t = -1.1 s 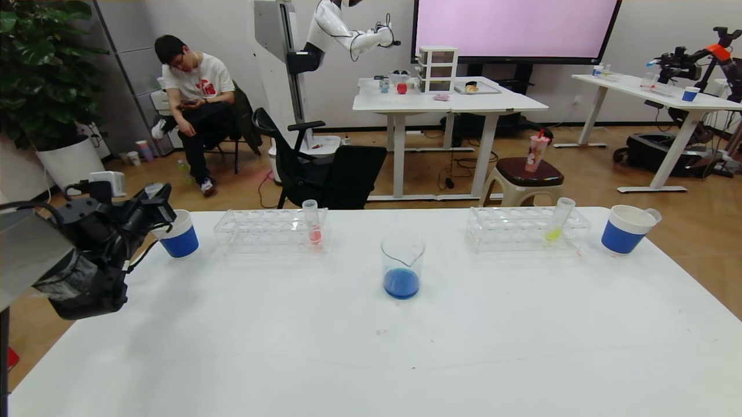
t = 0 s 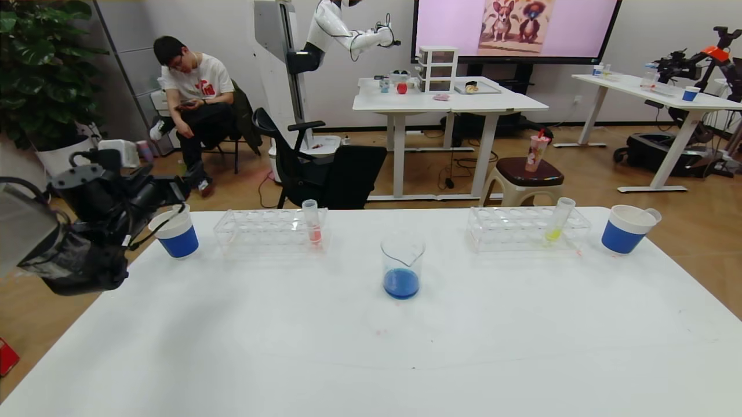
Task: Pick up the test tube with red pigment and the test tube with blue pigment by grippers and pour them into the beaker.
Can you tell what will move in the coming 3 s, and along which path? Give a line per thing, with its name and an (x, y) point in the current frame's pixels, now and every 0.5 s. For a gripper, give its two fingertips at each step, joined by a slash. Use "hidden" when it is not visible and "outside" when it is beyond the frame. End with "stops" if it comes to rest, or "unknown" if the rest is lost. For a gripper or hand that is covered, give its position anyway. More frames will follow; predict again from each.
robot's left gripper: (154, 167)/(200, 164) (149, 122)/(206, 121) (22, 139)/(112, 143) outside outside outside outside

